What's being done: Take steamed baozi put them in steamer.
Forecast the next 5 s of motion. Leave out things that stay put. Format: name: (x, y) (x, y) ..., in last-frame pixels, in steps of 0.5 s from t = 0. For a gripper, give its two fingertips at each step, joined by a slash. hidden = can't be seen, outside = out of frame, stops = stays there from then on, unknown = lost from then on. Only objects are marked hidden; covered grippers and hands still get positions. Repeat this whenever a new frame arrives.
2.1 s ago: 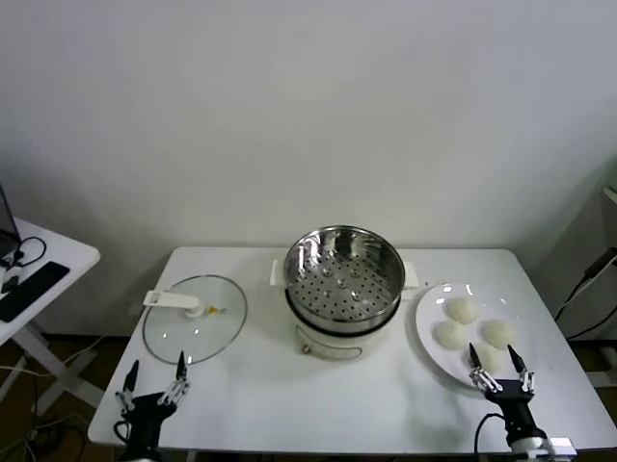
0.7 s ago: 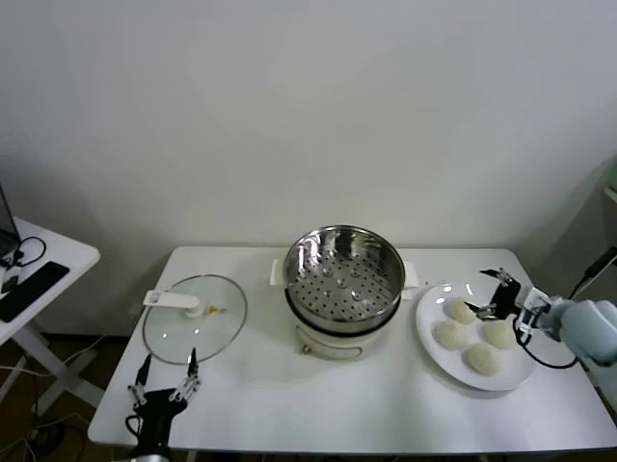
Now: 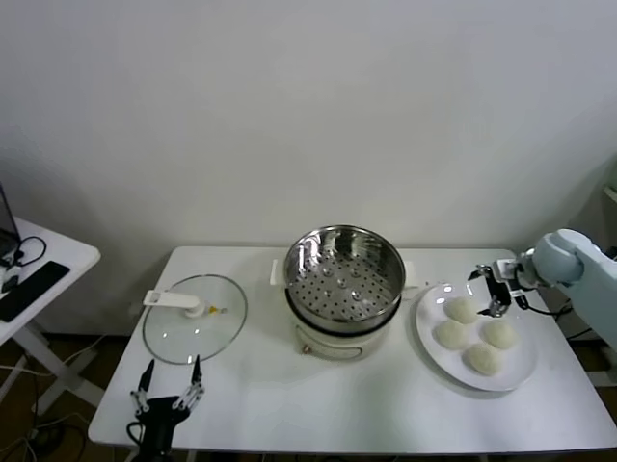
white baozi: (463, 310) (463, 310) (463, 304) (464, 298) (454, 282) (401, 227) (350, 232) (341, 244) (341, 253) (341, 261) (341, 261)
robot's left gripper: (151, 363)/(195, 357) (149, 367)/(192, 362) (148, 370)/(191, 365) (148, 371)/(192, 366) (143, 374)/(187, 369) (147, 375)/(191, 370) (146, 374)/(190, 370) (144, 374)/(188, 370) (143, 377)/(186, 371) stops
robot's right gripper: (469, 284)/(479, 317) (464, 290)/(476, 321) (458, 292)/(468, 323) (459, 296)/(466, 320) (453, 261)/(463, 285) (383, 208)/(400, 232) (328, 229)/(354, 243) (330, 254)/(356, 261) (325, 256)/(353, 263) (326, 247)/(358, 257) (378, 225)/(406, 248)

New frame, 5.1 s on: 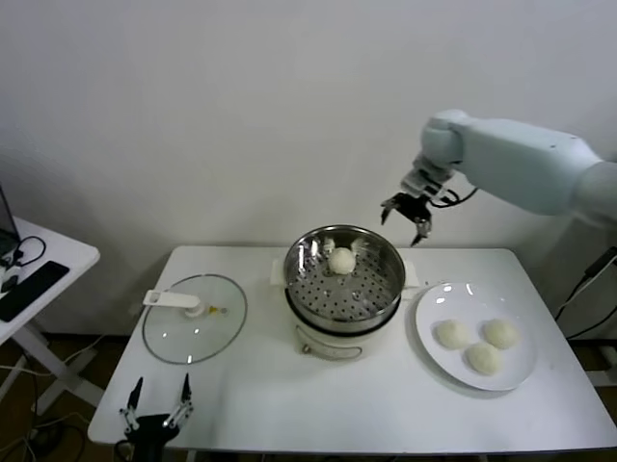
white baozi: (451, 334) (451, 334) (451, 334) (451, 334) (451, 333) (449, 317) (417, 279) (366, 245) (329, 261) (320, 276) (318, 278)
robot's right gripper: (393, 229)/(420, 253) (438, 281)/(455, 313) (447, 313)/(459, 347) (449, 320)/(460, 353) (447, 320)/(457, 351) (447, 310)/(456, 337) (423, 252)/(433, 282) (354, 232)/(362, 263) (322, 254)/(331, 283) (317, 267)/(326, 294) (314, 264)/(323, 292)

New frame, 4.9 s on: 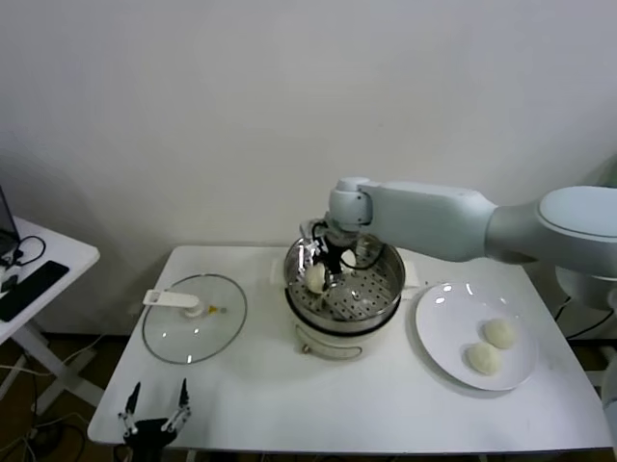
white baozi: (484, 358) (484, 358) (484, 358) (484, 358) (484, 358) (484, 358) (483, 357) (469, 324) (444, 271) (393, 249) (353, 273)
robot's right gripper: (314, 266)/(323, 293) (315, 260)/(326, 292) (372, 245)/(387, 276) (445, 278)/(464, 310) (473, 320)/(492, 354) (476, 337)/(495, 371) (475, 342)/(492, 375) (471, 333)/(486, 361) (440, 266)/(459, 292) (372, 237)/(400, 257) (335, 270)/(366, 280)

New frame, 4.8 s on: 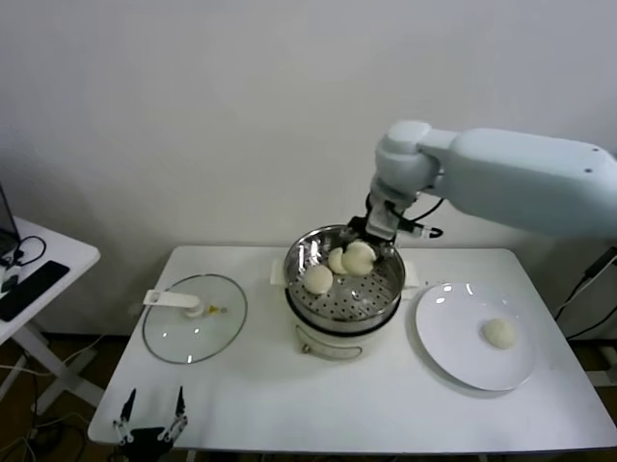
white baozi: (359, 259) (345, 294) (344, 298) stops
white baozi: (499, 333) (499, 333) (499, 333) (499, 333) (499, 333) (499, 333) (499, 333) (499, 333) (499, 332) (492, 314) (454, 269)
robot's right gripper: (344, 256)/(375, 269) (330, 292)/(360, 299) (328, 304)/(359, 309) (330, 289)/(367, 298) (400, 250)/(432, 272) (473, 271)/(496, 301) (497, 302)/(515, 334) (496, 319)/(512, 352) (495, 319)/(509, 349) (495, 314)/(505, 337) (459, 260)/(469, 284)

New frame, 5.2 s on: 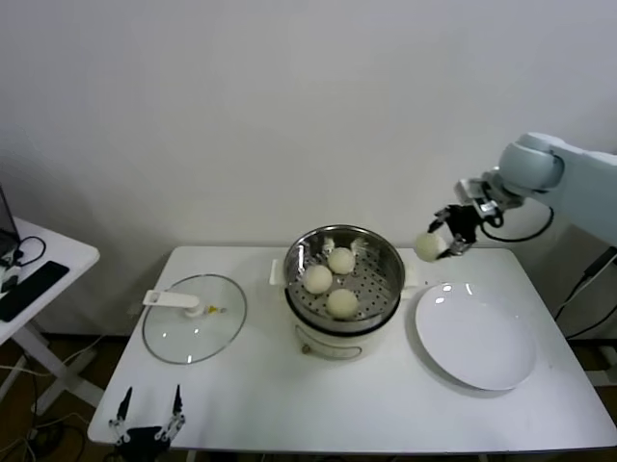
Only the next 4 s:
white baozi: (431, 246) (382, 247) (375, 270) (374, 279) stops
robot's left gripper: (130, 390)/(176, 386) (128, 391)/(175, 387) (129, 393)/(175, 389) (128, 392)/(175, 388) (126, 392)/(173, 388) (128, 388)/(175, 384) (133, 382)/(179, 378) (134, 377)/(180, 373) (133, 375)/(179, 371)
robot's right gripper: (433, 240)/(442, 265) (382, 235)/(390, 260) (374, 263)/(382, 287) (372, 270)/(381, 294) (371, 258)/(381, 291) (361, 208)/(358, 243) (368, 179)/(346, 210) (399, 205)/(364, 225) (443, 275)/(402, 283)

